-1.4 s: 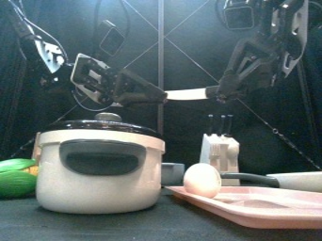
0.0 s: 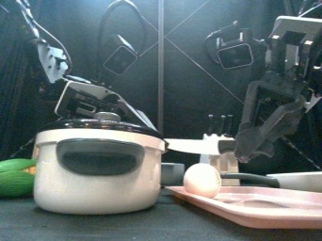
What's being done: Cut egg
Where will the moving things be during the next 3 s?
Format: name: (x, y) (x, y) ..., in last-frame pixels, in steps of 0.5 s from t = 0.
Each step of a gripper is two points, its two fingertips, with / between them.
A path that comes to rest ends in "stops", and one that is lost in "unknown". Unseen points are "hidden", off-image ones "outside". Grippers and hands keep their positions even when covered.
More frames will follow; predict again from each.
white pot with black lid: (99, 166) (91, 165) (88, 165) (88, 165) (93, 165) (120, 165) (120, 165)
white knife with dark handle: (211, 147) (211, 152) (212, 153) (213, 158) (214, 166) (213, 174) (213, 179)
left gripper: (168, 147)/(166, 142) (166, 156)/(165, 151) (166, 158)/(165, 153) (167, 162)/(166, 157) (169, 169)/(167, 164) (170, 178)/(168, 173) (170, 180)/(168, 176)
right gripper: (240, 158)/(246, 152) (241, 164)/(247, 157) (243, 165)/(248, 159) (244, 170)/(249, 163) (244, 178)/(250, 171) (243, 185)/(249, 179) (243, 192)/(250, 184)

